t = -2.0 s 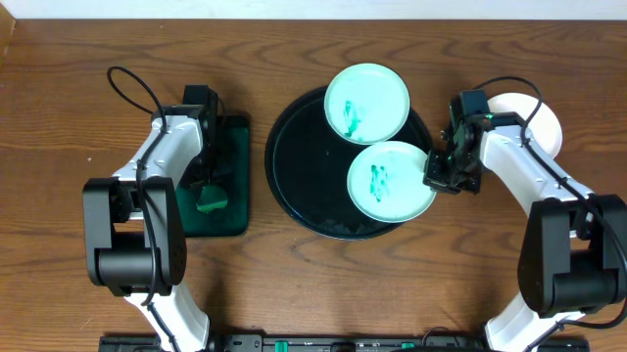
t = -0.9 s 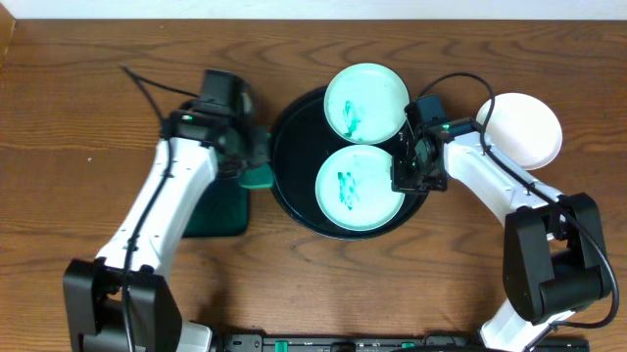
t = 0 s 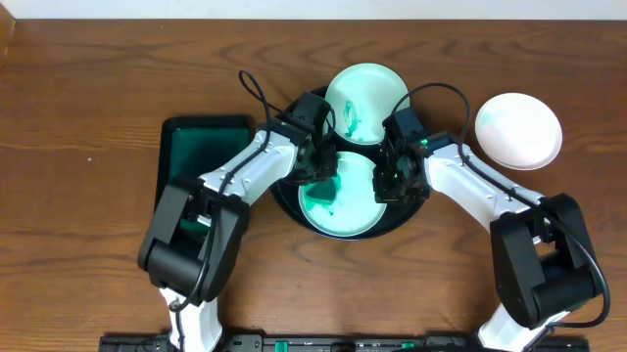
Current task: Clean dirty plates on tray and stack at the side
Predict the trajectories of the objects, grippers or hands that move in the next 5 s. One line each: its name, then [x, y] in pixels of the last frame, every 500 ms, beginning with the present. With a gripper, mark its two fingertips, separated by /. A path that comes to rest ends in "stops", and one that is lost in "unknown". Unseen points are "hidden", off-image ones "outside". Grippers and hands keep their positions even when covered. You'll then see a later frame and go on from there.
mint green plate: [342, 194] [345, 197] [337, 196] [334, 195] [337, 194] [340, 193] [344, 194] [350, 195] [355, 197] stops
mint green plate: [366, 104] [371, 106] [376, 110] [379, 112] [380, 110] [381, 109] [378, 108] [374, 106] stops
green sponge: [320, 187] [358, 205] [334, 203] [321, 200] [324, 198] [327, 196] [332, 196] [338, 199] [343, 201] stops
robot's left gripper: [326, 173]/[328, 173] [368, 197]/[370, 197] [347, 202]/[349, 202] [301, 183]/[303, 183] [311, 183]/[313, 183] [338, 185]/[341, 186] [341, 186]/[343, 187] [349, 191]/[351, 191] stops
robot's right gripper: [382, 196]/[382, 196] [385, 199]/[385, 199] [378, 203]/[378, 203] [374, 204]/[374, 204] [377, 202]/[377, 202] [385, 202]/[405, 202] [383, 193]/[403, 194] [376, 186]/[393, 186] [375, 188]/[381, 188] [386, 166]/[409, 165] [390, 182]/[411, 182]

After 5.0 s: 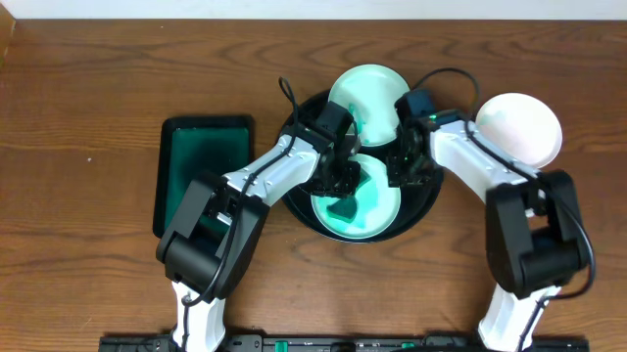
mint green plate: [356, 197] [353, 197] [350, 197] [349, 191] [366, 168] [378, 155] [386, 147] [394, 139] [400, 137] [409, 134] [417, 130]
green sponge: [343, 201] [326, 200] [310, 198] [273, 194] [231, 191] [223, 193] stops
robot's left gripper: [352, 193]/[354, 193] [352, 193]/[354, 193] [321, 195]/[323, 195] [283, 177]/[286, 177] [217, 179]/[219, 178] stops
robot's right gripper: [390, 182]/[411, 182] [391, 181]/[391, 181] [387, 186]/[387, 186] [386, 187]/[386, 187] [405, 153]/[405, 153] [421, 138]/[421, 138] [418, 124]/[418, 124] [401, 120]/[401, 120] [402, 125]/[402, 125] [394, 137]/[394, 137] [427, 137]/[427, 137]

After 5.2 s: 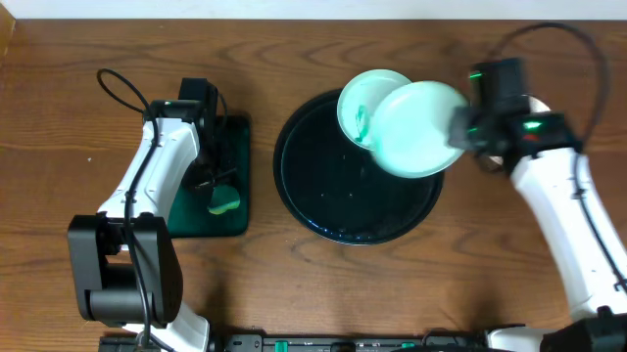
mint green plate: [420, 129] [455, 129] [490, 130] [518, 130] stops
mint green plate: [380, 110] [380, 110] [380, 110] [380, 110] [380, 110] [380, 110] [375, 124] [366, 148] [357, 172] [356, 179] [355, 181]
green sponge: [223, 193] [223, 193] [223, 194] [223, 195] [223, 195] [223, 195] [226, 193] [230, 190] [233, 187] [287, 179] [322, 182]
robot's left gripper: [217, 180]/[219, 179] [217, 180]/[220, 179] [217, 181]/[220, 180] [217, 181]/[219, 181] [217, 181]/[220, 181] [217, 182]/[220, 181] [217, 182]/[219, 181] [217, 181]/[220, 181] [224, 177]/[226, 176] [291, 161]/[293, 161] [330, 167]/[332, 167]
robot's right gripper: [472, 129]/[472, 129] [561, 157]/[561, 157] [560, 162]/[560, 162] [553, 141]/[560, 149] [445, 112]/[467, 114] [409, 97]/[433, 95] [404, 100]/[405, 100] [400, 113]/[400, 113] [396, 158]/[396, 158] [393, 177]/[393, 177] [392, 177]/[392, 177]

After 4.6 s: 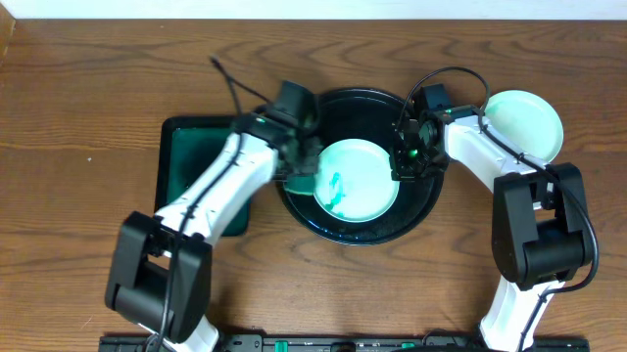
mint green plate: [356, 180] [355, 181] [356, 182] [353, 182] [342, 179] [334, 176] [339, 175] [343, 175] [344, 177] stops
green sponge: [300, 177] [328, 183] [345, 190] [358, 199] [332, 189] [313, 179] [327, 182] [345, 189] [314, 187] [259, 179] [235, 180]
robot's left gripper: [308, 161]/[310, 161] [332, 170]/[334, 170] [354, 178]/[356, 178] [376, 194]/[378, 194] [322, 182]/[324, 183] [300, 169]/[302, 170] [333, 168]/[335, 168] [369, 183]/[371, 184] [318, 164]/[320, 164] [256, 166]/[258, 165] [229, 164]/[232, 163]
robot's right gripper: [393, 177]/[393, 177] [392, 177]/[392, 177] [393, 178]/[393, 178] [394, 178]/[394, 178] [384, 180]/[384, 180] [377, 180]/[377, 180] [383, 179]/[383, 179] [383, 178]/[383, 178] [384, 178]/[384, 178] [385, 166]/[387, 166] [371, 170]/[386, 169]

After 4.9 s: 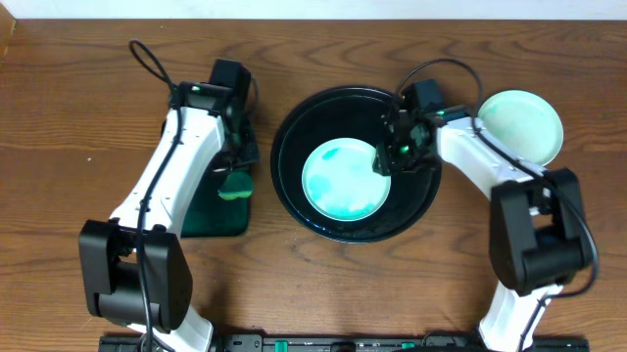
mint green plate: [346, 179] [356, 160] [367, 141] [377, 122] [390, 132] [397, 135] [404, 123] [374, 134] [445, 120] [492, 116] [507, 123]
robot's right gripper: [373, 168]/[390, 168] [375, 168]/[375, 168] [394, 128]/[394, 128] [410, 102]/[410, 102] [394, 107]/[394, 107] [395, 107]/[395, 107] [402, 99]/[402, 99] [396, 121]/[396, 121] [471, 117]/[471, 117] [578, 157]/[578, 157] [571, 159]/[572, 160]

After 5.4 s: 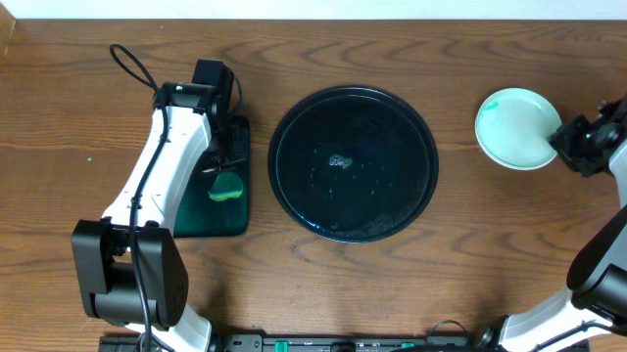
green sponge: [226, 181] [215, 180] [207, 179] stops
robot's left gripper: [222, 165]/[225, 165] [214, 161]/[216, 160] [194, 167]/[213, 161] [183, 155]/[216, 144] [176, 149]/[221, 144] [140, 186]/[196, 184] [141, 192]/[198, 190] [141, 192]/[198, 190] [140, 195]/[197, 193] [98, 134]/[172, 143] [132, 164]/[197, 170]
robot's right gripper: [548, 136]/[557, 147] [495, 120]/[515, 132] [479, 118]/[507, 126] [475, 122]/[527, 123] [476, 133]/[530, 130] [483, 136]/[539, 135] stops

